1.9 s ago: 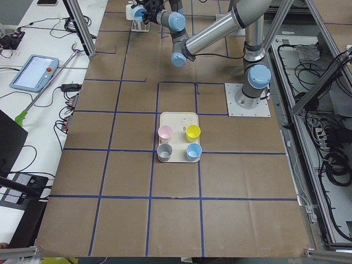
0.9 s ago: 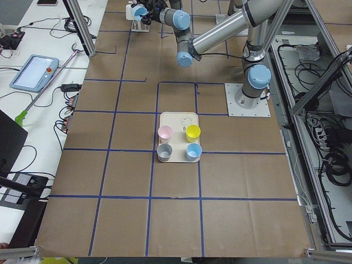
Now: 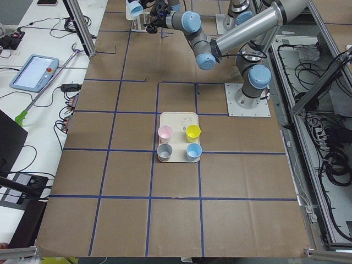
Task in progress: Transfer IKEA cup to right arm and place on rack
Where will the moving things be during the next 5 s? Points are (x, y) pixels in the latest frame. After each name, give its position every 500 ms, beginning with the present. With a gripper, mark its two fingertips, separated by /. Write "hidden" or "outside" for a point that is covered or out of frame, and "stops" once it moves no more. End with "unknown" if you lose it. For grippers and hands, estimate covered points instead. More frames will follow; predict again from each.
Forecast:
robot's left gripper: (145, 25)/(153, 11) (144, 42)/(146, 27) (151, 46)/(150, 32) (153, 44)/(154, 33) (156, 48)/(157, 37) (158, 49)/(157, 37) stops
robot's right gripper: (129, 3)/(131, 11) outside outside outside outside outside outside outside stops

